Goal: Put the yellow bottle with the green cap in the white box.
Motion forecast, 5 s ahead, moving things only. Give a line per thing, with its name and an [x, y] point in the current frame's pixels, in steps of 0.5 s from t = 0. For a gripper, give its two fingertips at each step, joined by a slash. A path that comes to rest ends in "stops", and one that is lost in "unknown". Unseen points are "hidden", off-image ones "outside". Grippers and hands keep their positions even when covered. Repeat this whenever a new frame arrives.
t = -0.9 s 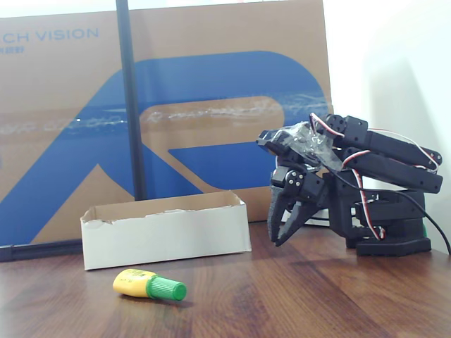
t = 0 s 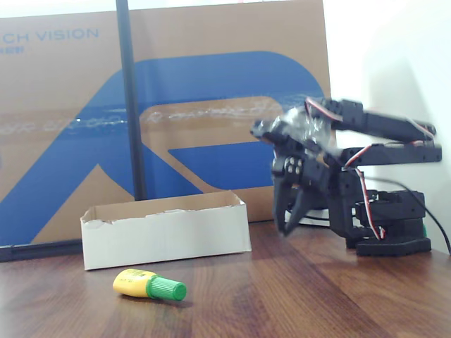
black robot gripper: [281, 232]/[285, 236] [275, 221]/[280, 224] [266, 211]/[272, 215] [248, 212]/[257, 215] [229, 212]/[241, 216] [196, 229]/[213, 232] [164, 253]/[190, 255] [150, 270]/[185, 272] [136, 287]/[180, 288] [135, 291]/[179, 289] [135, 294]/[177, 290]

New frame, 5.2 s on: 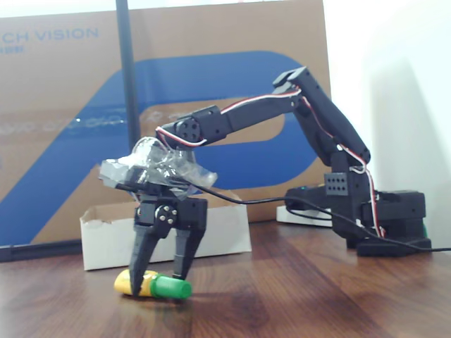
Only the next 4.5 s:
yellow bottle with green cap: [151, 284] [151, 270] [153, 252] [158, 222] [163, 192] [166, 174] hidden hidden hidden hidden
black robot gripper: [135, 295]/[176, 291] [144, 282]/[175, 275] [152, 264]/[174, 256] [153, 229]/[173, 229] [154, 194]/[171, 201] [159, 169]/[172, 181] [168, 161]/[176, 172] [178, 153]/[181, 164] [193, 159]/[193, 167] [216, 184]/[217, 189]

